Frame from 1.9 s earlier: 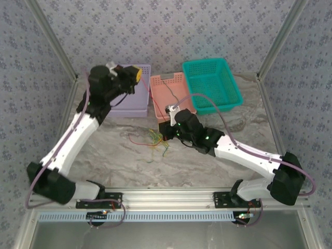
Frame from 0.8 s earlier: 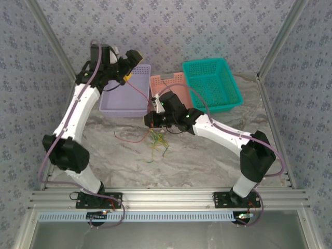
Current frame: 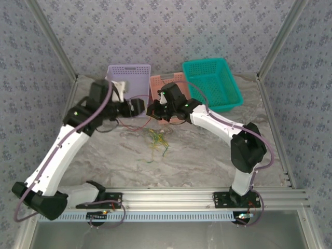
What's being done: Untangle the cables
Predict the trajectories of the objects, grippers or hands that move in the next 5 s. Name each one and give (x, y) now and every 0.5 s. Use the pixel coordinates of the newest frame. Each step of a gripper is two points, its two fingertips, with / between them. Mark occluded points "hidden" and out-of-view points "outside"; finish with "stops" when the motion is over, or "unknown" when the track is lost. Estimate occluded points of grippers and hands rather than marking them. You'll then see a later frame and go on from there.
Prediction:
red cable: (139, 111) (140, 109) (141, 110) (137, 112) hidden (130, 96) stops
yellow-green striped cable: (158, 142) (158, 142) (158, 142) (158, 142) (158, 142) (158, 142) (158, 142) (158, 140) (159, 138) (159, 136) (164, 136)
yellow-green striped cable: (157, 139) (157, 139) (157, 139) (157, 139) (157, 139) (157, 139) (157, 139) (155, 137) (153, 135) (151, 132) (140, 135)
yellow-green striped cable: (161, 145) (161, 145) (161, 145) (161, 145) (161, 145) (161, 145) (161, 145) (163, 144) (164, 143) (166, 142) (184, 138)
robot's left gripper: (130, 106)/(142, 104) (139, 123)/(153, 131) (144, 122)/(145, 123) (144, 117)/(144, 117) (130, 96)/(130, 96) (127, 79)/(127, 79) (127, 89)/(140, 90) (145, 142)/(155, 140) (151, 146)/(157, 143) (145, 143)/(145, 143) (126, 142)/(126, 142)
robot's right gripper: (147, 114)/(147, 114) (146, 113)/(147, 114) (146, 115)/(147, 116) (150, 108)/(153, 110) (168, 105)/(178, 109) (176, 123)/(187, 123) (174, 136)/(185, 135) (170, 149)/(179, 148) (163, 144)/(169, 144) (169, 146)/(169, 146) (192, 142)/(192, 142)

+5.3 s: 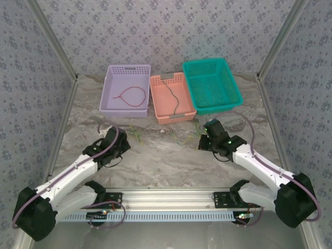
yellow-green striped cable: (168, 136) (172, 136) (174, 134) (175, 133) (167, 129) (165, 133) (167, 142) (170, 148) (172, 151) stops
yellow-green striped cable: (134, 136) (140, 140) hidden hidden (139, 143) stops
yellow-green striped cable: (197, 135) (196, 134) (193, 134) (190, 136) (196, 133) (191, 138) (186, 146) (187, 153) (190, 159) (192, 155) (197, 147)
robot's left gripper: (124, 143)/(124, 143) (132, 145)/(142, 140) (147, 138)/(160, 132) (164, 139)/(164, 139) (123, 129)/(123, 129) (127, 128)/(127, 128) (150, 135)/(150, 135) (151, 140)/(151, 140) stops
robot's right gripper: (203, 142)/(203, 142) (201, 138)/(202, 138) (197, 139)/(198, 139) (194, 140)/(194, 140) (201, 132)/(201, 132) (195, 140)/(195, 140) (186, 149)/(195, 147) (192, 136)/(203, 138) (195, 145)/(203, 149) (190, 147)/(195, 152) (194, 149)/(194, 150)

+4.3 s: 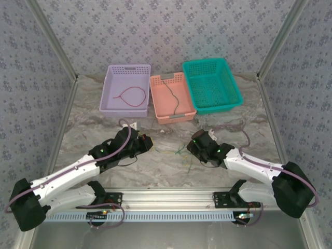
yellow-green striped cable: (172, 151) (173, 150) (174, 149) (171, 145) (170, 137) (170, 133) (169, 135) (168, 133) (170, 131) (172, 130) (186, 119)
yellow-green striped cable: (190, 158) (195, 150) (200, 141) (213, 139) (212, 152) (209, 153) stops
robot's left gripper: (152, 141)/(152, 141) (152, 141)/(152, 141) (148, 142)/(148, 142) (136, 141)/(136, 141) (135, 127)/(135, 127) (133, 127)/(133, 127) (134, 127)/(134, 127) (130, 129)/(130, 129) (121, 135)/(121, 135) (122, 141)/(122, 141) (143, 141)/(143, 141)
robot's right gripper: (190, 146)/(196, 151) (193, 150)/(195, 152) (196, 135)/(196, 136) (228, 128)/(228, 128) (216, 143)/(216, 143) (209, 126)/(219, 131) (191, 127)/(196, 128) (195, 125)/(196, 126) (216, 115)/(217, 115) (226, 112)/(226, 112) (232, 90)/(232, 90)

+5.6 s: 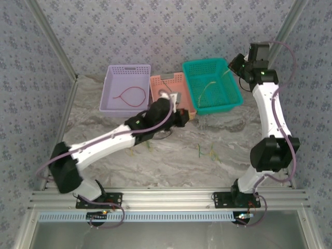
yellow-green striped cable: (204, 92) (209, 91) (207, 95) (203, 98) (200, 100) (200, 100) (199, 100) (194, 100) (194, 100) (185, 101) (171, 103)
robot's left gripper: (188, 113)/(188, 113) (205, 95)/(205, 95) (209, 95)/(216, 94) (200, 95)/(213, 93) (187, 87)/(201, 84) (149, 113)/(160, 110) (140, 119)/(152, 115) (137, 121)/(149, 118) (135, 121)/(147, 117) (131, 121)/(142, 117) (134, 102)/(143, 93)
robot's right gripper: (234, 63)/(234, 64) (230, 55)/(230, 55) (216, 67)/(216, 67) (216, 68)/(223, 72) (225, 60)/(233, 65) (207, 88)/(217, 92) (197, 96)/(202, 102) (196, 97)/(197, 100) (198, 98)/(198, 98) (202, 77)/(202, 77) (175, 93)/(176, 93)

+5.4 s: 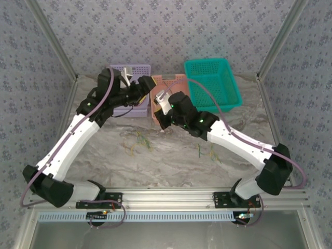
red cable: (132, 96) (132, 96) (132, 96) (132, 96) (132, 98) (130, 109) (129, 119) (129, 120) (129, 120) (128, 120) (128, 116)
yellow-green striped cable: (160, 104) (154, 107) (125, 112) (104, 123) (94, 130) (96, 132) (97, 134) (98, 133) (98, 133) (98, 133) (101, 133)
yellow-green striped cable: (139, 143) (139, 143) (139, 143) (139, 143) (139, 143) (139, 148) (140, 155) stops
purple basket: (127, 91) (127, 91) (127, 91) (127, 91) (126, 93) (125, 104) (123, 114) stops
robot's left gripper: (147, 93)/(155, 83) (147, 95)/(147, 95) (102, 98)/(102, 98) (83, 109)/(83, 109) (77, 113)/(77, 113) (78, 116)/(78, 116) (79, 116)/(79, 116) (80, 114)/(80, 114) (80, 113)/(80, 113) (81, 113)/(81, 113) (84, 114)/(84, 114)
robot's right gripper: (156, 112)/(157, 111) (154, 114)/(154, 114) (136, 87)/(144, 85) (128, 96)/(136, 95) (127, 110)/(134, 110) (126, 126)/(132, 125) (127, 127)/(136, 124) (121, 122)/(129, 118) (119, 125)/(126, 120) (121, 125)/(123, 123) (120, 120)/(120, 120)

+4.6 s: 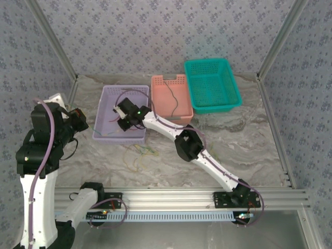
red cable: (128, 120) (128, 115) (164, 94) (200, 73) (214, 74) (210, 92) (209, 96) stops
yellow-green striped cable: (98, 133) (102, 133) (113, 123) (124, 112) (127, 108) (125, 111) (127, 114) (121, 114) stops
robot's left gripper: (81, 113)/(81, 113) (86, 113)/(86, 113) (103, 103)/(103, 103) (117, 91)/(117, 91) (119, 85)/(119, 85) (118, 92)/(118, 92) (126, 91)/(126, 91) (123, 96)/(140, 98) (121, 109)/(134, 107) (145, 150)/(155, 150) (166, 151)/(176, 150)
robot's right gripper: (121, 124)/(123, 123) (119, 115)/(119, 115) (148, 63)/(149, 63) (196, 39)/(196, 39) (211, 48)/(211, 48) (196, 76)/(205, 79) (189, 68)/(201, 70) (182, 91)/(194, 91) (183, 123)/(194, 122) (213, 146)/(223, 149) (210, 144)/(215, 146)

